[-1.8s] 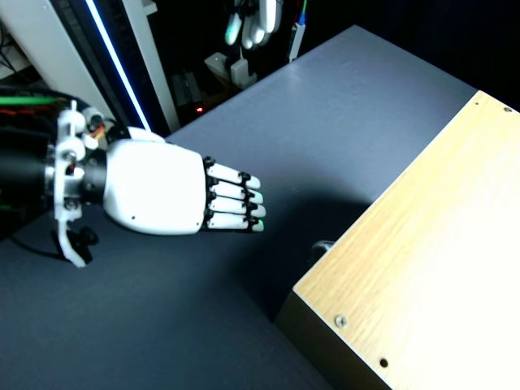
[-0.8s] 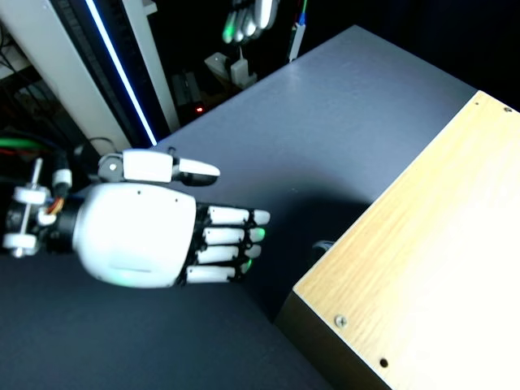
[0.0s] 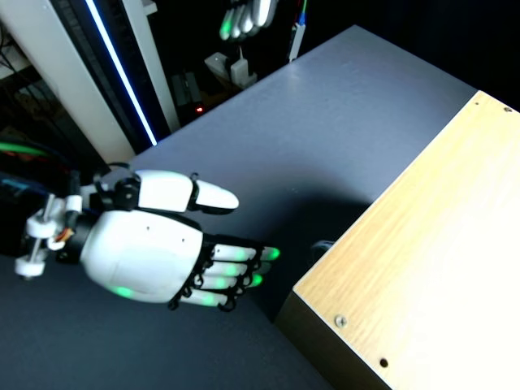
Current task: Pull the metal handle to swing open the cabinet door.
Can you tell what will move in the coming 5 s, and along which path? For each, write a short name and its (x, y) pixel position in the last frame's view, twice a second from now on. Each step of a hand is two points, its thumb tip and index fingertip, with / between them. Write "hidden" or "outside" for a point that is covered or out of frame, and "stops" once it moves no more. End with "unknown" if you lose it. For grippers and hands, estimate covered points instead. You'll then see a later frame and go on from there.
reddish-brown cabinet door: hidden hidden hidden hidden hidden hidden hidden (340, 219) (333, 205) stops
left robot hand: (236, 203)/(278, 253) (247, 213)/(285, 266) (254, 216)/(292, 269) (261, 219)/(300, 271) (271, 210)/(309, 262) (275, 217)/(314, 269) (274, 208)/(308, 261) (270, 198)/(299, 253) (260, 184)/(286, 236) (245, 176)/(274, 229) (231, 181)/(263, 234)
right robot hand: (234, 26)/(223, 37) (228, 20)/(216, 29) stops

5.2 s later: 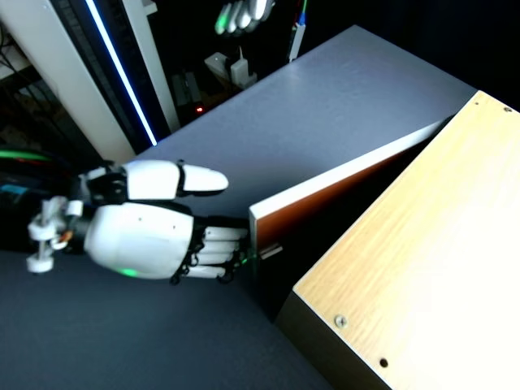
reddish-brown cabinet door: (331, 202) (335, 210) (335, 210) (335, 210) (335, 210) (331, 202) (327, 189) (327, 171) (329, 149) (335, 136) (341, 125)
left robot hand: (226, 183)/(259, 236) (207, 195)/(256, 249) (194, 217)/(253, 276) (204, 222)/(262, 280) (210, 227)/(269, 286) (224, 217)/(278, 269) (227, 199)/(279, 247) (225, 174)/(275, 218) (222, 147)/(268, 184) (220, 124)/(266, 156) (219, 99)/(265, 128)

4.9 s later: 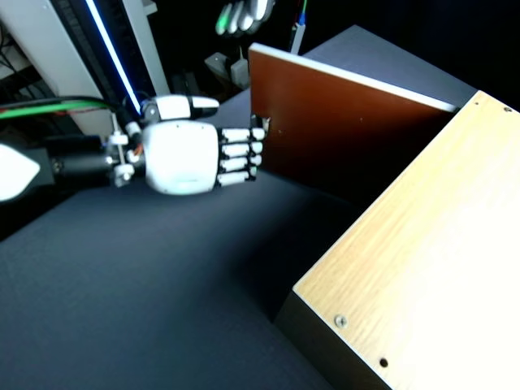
reddish-brown cabinet door: (340, 127) (349, 116) (352, 113) (358, 109) stops
left robot hand: (218, 105)/(264, 133) (222, 78)/(267, 106) (229, 69)/(271, 97) (239, 61)/(279, 91) (242, 58)/(282, 87) (243, 66)/(283, 95) (244, 77)/(284, 106) (239, 90)/(279, 118) (235, 101)/(275, 127) (232, 109)/(273, 135) (227, 118)/(273, 146)

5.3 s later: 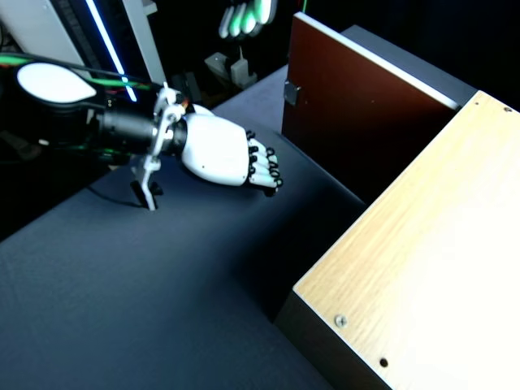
left robot hand: (225, 127)/(274, 156) (227, 143)/(279, 180) (230, 159)/(285, 203) (230, 164)/(285, 207) (223, 165)/(279, 208) (226, 166)/(283, 210) (225, 173)/(284, 209) (223, 184)/(283, 205) (182, 171)/(247, 193) (144, 149)/(208, 163) (118, 130)/(184, 136)

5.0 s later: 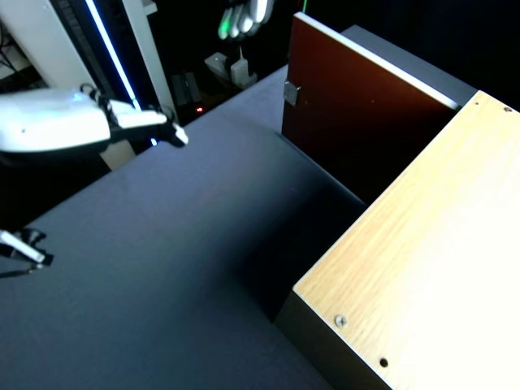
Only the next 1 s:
left robot hand: (118, 130)/(184, 136) (137, 96)/(200, 103) (126, 78)/(208, 66)

